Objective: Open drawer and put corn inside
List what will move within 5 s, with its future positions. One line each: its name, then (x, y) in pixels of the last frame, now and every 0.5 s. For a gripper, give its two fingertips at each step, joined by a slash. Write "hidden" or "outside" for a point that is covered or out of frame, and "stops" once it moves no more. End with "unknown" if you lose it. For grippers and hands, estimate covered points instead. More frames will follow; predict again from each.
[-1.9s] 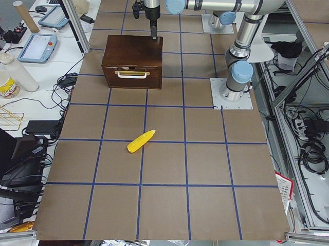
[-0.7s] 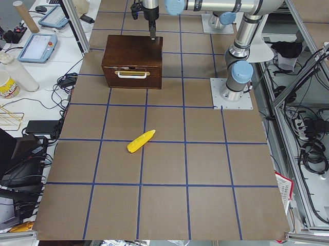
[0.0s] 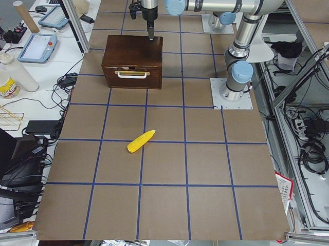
robot's left gripper: (152, 43)/(151, 33) (149, 43)/(148, 33) (146, 43)/(146, 32) (143, 43)/(143, 32) (144, 43)/(143, 33) (145, 43)/(144, 32) (145, 44)/(144, 33) (136, 63)/(137, 50) (129, 81)/(132, 67) (130, 86)/(133, 72) (131, 87)/(133, 73)

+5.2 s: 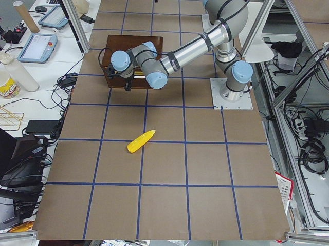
wooden drawer with white handle: (132, 74) (132, 74) (132, 74) (132, 75) (132, 76) (132, 77) (132, 80) (132, 82) (132, 83) (132, 84) (132, 86)
robot's left gripper: (131, 87)/(132, 73) (130, 89)/(132, 75) (130, 89)/(131, 75) (129, 92)/(131, 79) (128, 95)/(131, 82) (127, 98)/(130, 84) (128, 101)/(130, 87) (129, 104)/(131, 90) (128, 104)/(130, 90) (128, 105)/(131, 91) (128, 110)/(131, 96)

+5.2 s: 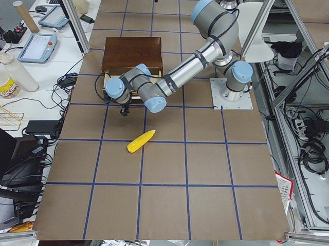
yellow corn cob: (141, 141) (141, 141) (141, 141) (141, 141) (141, 141) (141, 142) (142, 142) (136, 133) (131, 118) (126, 94) (128, 89)
robot's left gripper: (128, 112)/(131, 97) (127, 111)/(130, 96) (130, 120)/(130, 105) (139, 135)/(134, 120) (145, 143)/(136, 131) (147, 147)/(138, 137) (145, 147)/(139, 139) (140, 141)/(136, 136) (130, 122)/(128, 116) (122, 88)/(122, 84) (124, 77)/(125, 73)

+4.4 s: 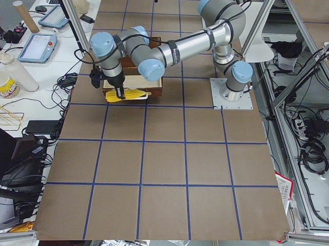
yellow corn cob: (125, 95) (127, 90) (129, 84) (130, 80) (129, 80) (129, 82) (128, 85) stops
robot's left gripper: (122, 93)/(122, 88) (123, 77)/(124, 73) (128, 80)/(129, 76) (129, 83)/(130, 79) (128, 83)/(129, 78) (127, 83)/(129, 70) (129, 71)/(131, 57) (135, 60)/(137, 47) (144, 46)/(144, 35) (150, 45)/(150, 35) (153, 46)/(153, 36)

